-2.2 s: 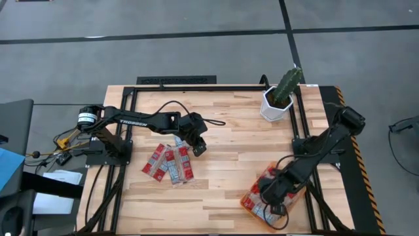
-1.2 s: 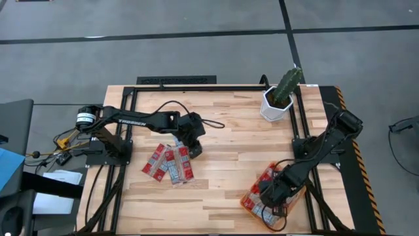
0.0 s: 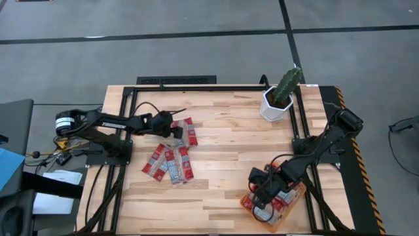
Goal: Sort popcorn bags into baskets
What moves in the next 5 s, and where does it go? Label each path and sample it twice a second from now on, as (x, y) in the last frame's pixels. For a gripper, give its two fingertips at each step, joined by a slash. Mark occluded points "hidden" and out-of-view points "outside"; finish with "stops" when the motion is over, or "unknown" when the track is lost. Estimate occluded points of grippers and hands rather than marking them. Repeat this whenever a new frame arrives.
red popcorn bag: (185, 134) (190, 134) (197, 140) (203, 148) (208, 148) (211, 143) (214, 138) (217, 135) (220, 134) (242, 157) (259, 186)
red popcorn bag: (179, 165) (179, 165) (181, 170) (182, 175) stops
robot's left gripper: (173, 131)/(183, 133) (180, 135)/(182, 135) (193, 135)/(193, 135) (199, 142)/(199, 142) (204, 143)/(204, 143) (208, 137)/(208, 137) (211, 130)/(211, 130) (211, 128)/(211, 128) (211, 129)/(211, 129) (209, 144)/(207, 145) (208, 148)/(206, 150)
robot's right gripper: (254, 192)/(255, 188) (242, 179)/(245, 176) (225, 158)/(228, 155) (219, 146)/(222, 138) (218, 140)/(220, 132) (218, 136)/(222, 128) (227, 133)/(234, 128) (221, 137)/(227, 132) (219, 138)/(220, 137) (240, 151)/(240, 151) (272, 200)/(272, 199)

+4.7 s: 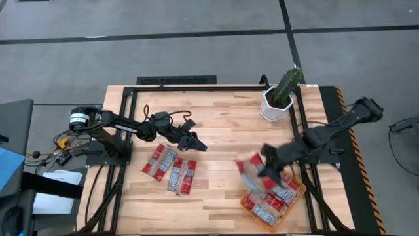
red popcorn bag: (255, 173) (261, 195) (264, 205) stops
red popcorn bag: (160, 162) (160, 162) (160, 162) (160, 162) (160, 162) (160, 162) (162, 163) (165, 164) (173, 158) (187, 139) (195, 142)
red popcorn bag: (182, 176) (182, 176) (182, 176) (182, 176) (182, 176) (182, 176) (184, 176) (186, 177) (189, 178) (192, 180) (193, 183)
robot's left gripper: (208, 148)/(206, 149) (208, 147)/(207, 148) (208, 147)/(207, 149) (204, 152)/(202, 153) (191, 149)/(192, 152) (160, 142)/(166, 148) (153, 150)/(161, 154) (156, 156)/(160, 158) (169, 155)/(169, 155) (183, 129)/(183, 129) (183, 120)/(183, 120)
robot's right gripper: (258, 177)/(258, 176) (271, 207)/(271, 206) (270, 211)/(270, 209) (270, 211)/(271, 204) (268, 191)/(269, 186) (257, 177)/(259, 172) (250, 179)/(252, 173) (246, 178)/(249, 173) (237, 168)/(239, 163) (225, 145)/(227, 138) (222, 131)/(226, 121)

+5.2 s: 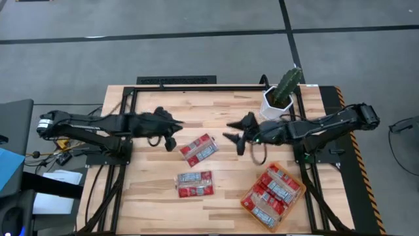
red popcorn bag: (199, 149) (199, 149) (205, 146) (206, 149) (204, 140) (208, 133) (209, 132) (210, 133) (214, 141) (236, 170) (258, 199)
robot's left gripper: (183, 127)/(183, 127) (184, 142)/(188, 150) (186, 149)/(191, 158) (191, 154)/(191, 155) (196, 143)/(196, 143) (199, 135)/(199, 135) (199, 135)/(199, 135) (200, 134)/(200, 134) stops
robot's right gripper: (223, 135)/(227, 126) (218, 152)/(222, 144) (217, 153)/(222, 145) (217, 156)/(221, 148) (218, 157)/(218, 145) (218, 146)/(219, 133) (217, 140)/(219, 128) (214, 138)/(215, 132) (218, 142)/(218, 141) (253, 184)/(253, 183) (264, 204)/(264, 203)

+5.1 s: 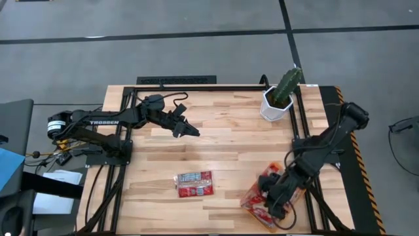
red popcorn bag: (194, 184) (194, 184) (194, 184) (194, 184) (194, 184) (194, 184) (194, 184) (197, 186) (197, 183) (192, 174) (191, 173)
robot's left gripper: (199, 132)/(200, 134) (199, 132)/(200, 134) (200, 131)/(200, 132) (200, 131)/(200, 133) (192, 138)/(194, 143) (191, 144)/(193, 149) (187, 152)/(189, 160) (187, 162)/(187, 172) (187, 171)/(187, 181) (187, 156)/(188, 166) (188, 171)/(184, 182)
robot's right gripper: (265, 207)/(265, 205) (268, 211)/(268, 209) (268, 210)/(268, 208) (269, 208)/(270, 201) (261, 202)/(262, 196) (257, 202)/(257, 201) (258, 200)/(258, 198) (253, 195)/(254, 195) (252, 195)/(253, 193) (249, 191)/(249, 190) (248, 189)/(248, 188)

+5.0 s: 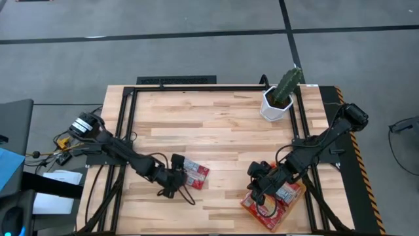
red popcorn bag: (191, 173) (193, 173) (193, 172) (194, 168) (194, 165) (192, 163) (201, 163) (210, 157) (226, 156) (270, 175) (279, 181)
robot's left gripper: (188, 171)/(184, 182) (185, 170)/(183, 177) (186, 175)/(186, 175) (189, 173)/(189, 173) (186, 167)/(186, 168) (180, 166)/(180, 166) (191, 168)/(191, 168) (201, 160)/(201, 161) (206, 152)/(200, 155) stops
robot's right gripper: (248, 189)/(248, 188) (248, 189)/(248, 188) (241, 189)/(241, 188) (229, 183)/(230, 176) (215, 161)/(217, 147) (215, 165)/(215, 148) (215, 166)/(213, 148) (213, 157)/(213, 150) (224, 148)/(224, 146) (265, 166)/(265, 164) (270, 184)/(269, 183)

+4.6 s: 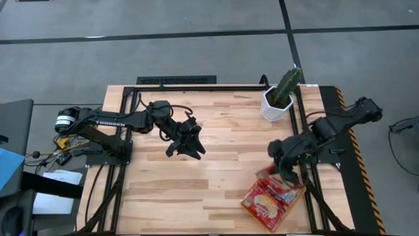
robot's left gripper: (205, 153)/(200, 157) (205, 153)/(200, 157) (206, 152)/(201, 156) (206, 151)/(202, 156) (207, 147)/(203, 151) (207, 134)/(205, 137) (205, 136)/(204, 139) (196, 116)/(194, 119) (185, 105)/(182, 110) (169, 116)/(167, 121) (167, 129)/(165, 133)
robot's right gripper: (269, 173)/(269, 172) (271, 185)/(270, 184) (273, 185)/(273, 183) (271, 184)/(270, 180) (270, 182)/(270, 175) (267, 174)/(267, 169) (269, 185)/(269, 183) (257, 168)/(256, 167) (282, 145)/(278, 142) (297, 135)/(294, 132) (278, 141)/(276, 138)

